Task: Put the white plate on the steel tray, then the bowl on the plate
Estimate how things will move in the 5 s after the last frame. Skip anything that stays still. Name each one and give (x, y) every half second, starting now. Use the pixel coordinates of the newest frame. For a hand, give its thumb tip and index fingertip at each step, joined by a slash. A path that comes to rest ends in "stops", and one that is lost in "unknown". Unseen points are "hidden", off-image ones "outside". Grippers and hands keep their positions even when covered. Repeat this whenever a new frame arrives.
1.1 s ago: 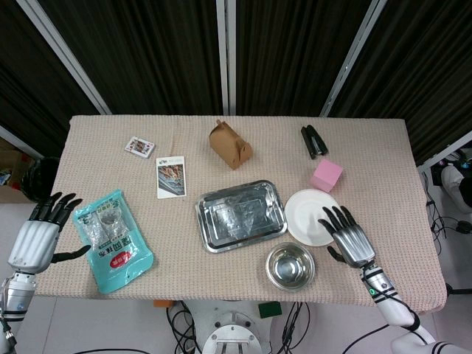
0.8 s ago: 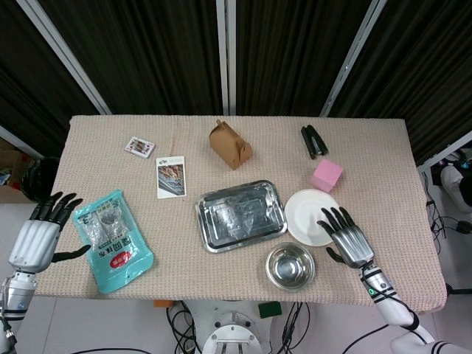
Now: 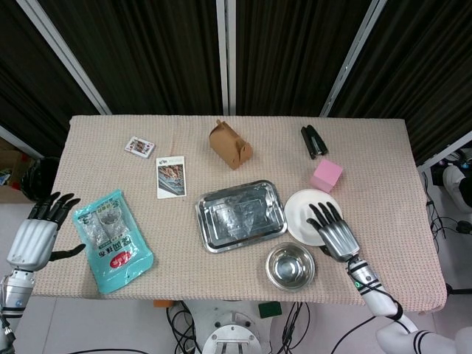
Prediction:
white plate: (313, 218) (313, 215) (313, 212) (288, 203) (253, 201) (237, 205) (236, 208) (237, 210) stops
left robot hand: (85, 245)/(80, 199) (83, 245)/(79, 199) (83, 246)/(81, 201) (80, 245)/(79, 201) (76, 246)/(74, 201) (74, 245)/(72, 200) (74, 245)/(73, 200) (73, 246)/(72, 201) (73, 246)/(71, 201) (72, 247)/(70, 202) (77, 248)/(75, 203)
right robot hand: (319, 243)/(307, 221) (317, 238)/(311, 225) (317, 232)/(316, 223) (297, 223)/(295, 216) (263, 220)/(260, 213) (246, 222)/(243, 216) (246, 227)/(243, 220) (248, 234)/(238, 216) (254, 243)/(236, 212) (278, 257)/(257, 227) (309, 276)/(286, 252)

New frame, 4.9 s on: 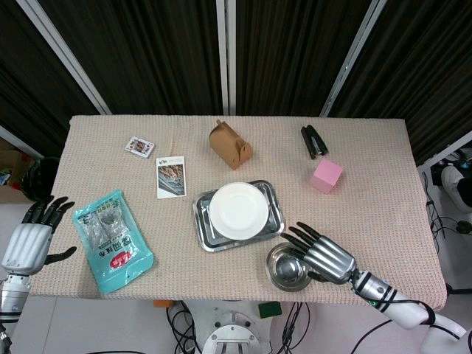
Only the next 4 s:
steel bowl: (290, 267) (290, 267) (290, 267) (286, 263) (276, 238) (250, 213) (243, 207) (240, 206) (239, 206)
left robot hand: (76, 248)/(74, 203) (79, 248)/(77, 203) (76, 248)/(74, 203) (74, 247)/(69, 202) (73, 247)/(69, 202) (67, 246)/(62, 201) (64, 246)/(57, 201) stops
right robot hand: (308, 274)/(285, 249) (313, 285)/(291, 265) (305, 285)/(288, 268) (300, 282)/(285, 269) (289, 257)/(277, 245) (260, 230)/(250, 219) (252, 223)/(242, 212) (250, 223)/(237, 211) (294, 225)/(281, 200)

